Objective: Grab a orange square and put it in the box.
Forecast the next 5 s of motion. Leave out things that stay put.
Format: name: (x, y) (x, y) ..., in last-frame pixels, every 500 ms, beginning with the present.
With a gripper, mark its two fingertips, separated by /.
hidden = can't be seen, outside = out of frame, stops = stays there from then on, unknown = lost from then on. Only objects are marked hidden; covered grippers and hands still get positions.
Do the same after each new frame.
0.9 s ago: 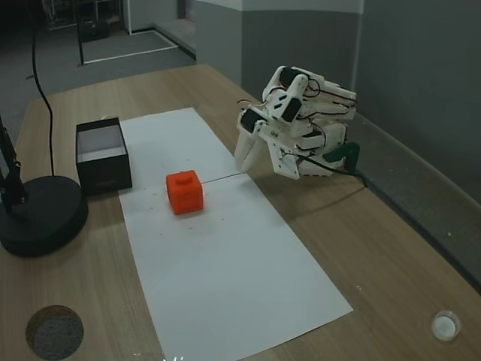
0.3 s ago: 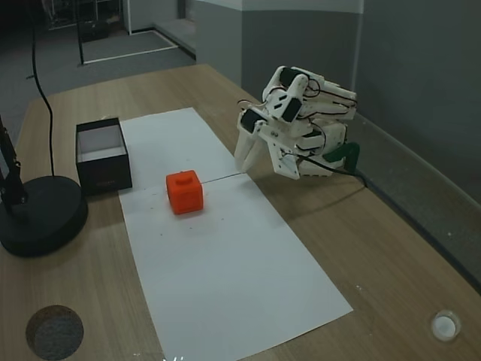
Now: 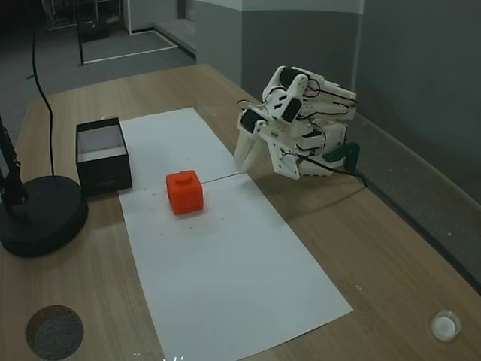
orange cube: (184, 192) (184, 192) (184, 192) (184, 192) (184, 192) (184, 192) (181, 184) (156, 152) (134, 146) (113, 141) (104, 144)
white robot gripper: (238, 170)/(243, 172) (238, 170)/(243, 172) (238, 170)/(243, 172) (212, 115)/(223, 135) (185, 130)/(221, 151) (168, 172)/(214, 176) (164, 185)/(196, 178) (139, 148)/(171, 148) (119, 141)/(148, 145) (98, 134)/(126, 141) (112, 103)/(135, 113)

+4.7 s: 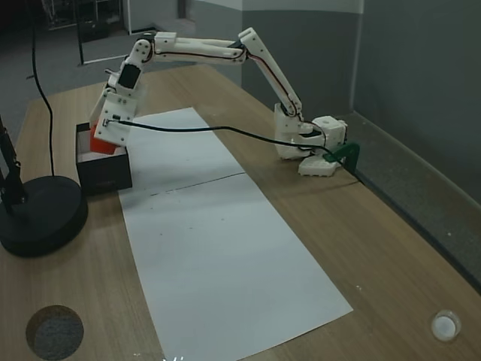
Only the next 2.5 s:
orange cube: (104, 138) (104, 147) (103, 156) stops
white robot gripper: (90, 131)/(116, 140) (127, 85)/(147, 95) (164, 39)/(178, 50) (190, 30)/(199, 40) (210, 46)/(215, 54) (229, 61)/(230, 67)

